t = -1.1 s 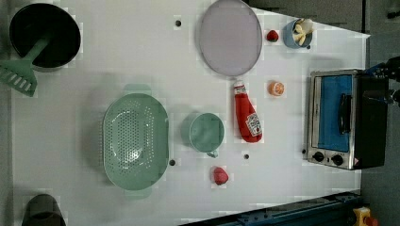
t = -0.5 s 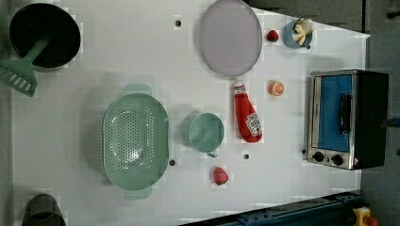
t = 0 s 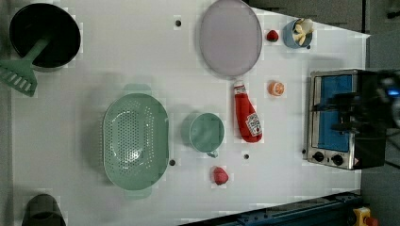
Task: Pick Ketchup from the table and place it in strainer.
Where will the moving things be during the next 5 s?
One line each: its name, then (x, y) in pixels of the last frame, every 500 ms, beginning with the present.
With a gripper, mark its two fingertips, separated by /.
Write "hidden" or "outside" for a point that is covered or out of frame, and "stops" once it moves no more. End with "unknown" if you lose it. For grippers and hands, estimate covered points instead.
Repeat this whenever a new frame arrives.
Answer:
red ketchup bottle: (248, 114) (248, 114) (248, 114) (248, 114) (248, 116) (267, 110) (294, 96) (248, 103) (159, 143) (141, 142) (139, 144)
black robot gripper: (312, 108)/(331, 127) (269, 120)/(290, 124) (252, 124)/(272, 123) (241, 126)/(260, 123) (236, 127)/(254, 124) (255, 122)/(271, 121) (279, 111)/(296, 114) (231, 119)/(246, 127) (145, 161)/(157, 167) (136, 155)/(151, 161) (181, 136)/(201, 146)

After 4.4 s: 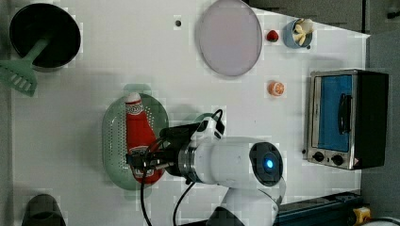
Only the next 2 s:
red ketchup bottle: (142, 142) (140, 144) (138, 145) stops
black robot gripper: (127, 159)/(141, 164) (172, 140)/(191, 149) (217, 121)/(240, 134) (261, 101)/(290, 119) (333, 93)/(348, 120)

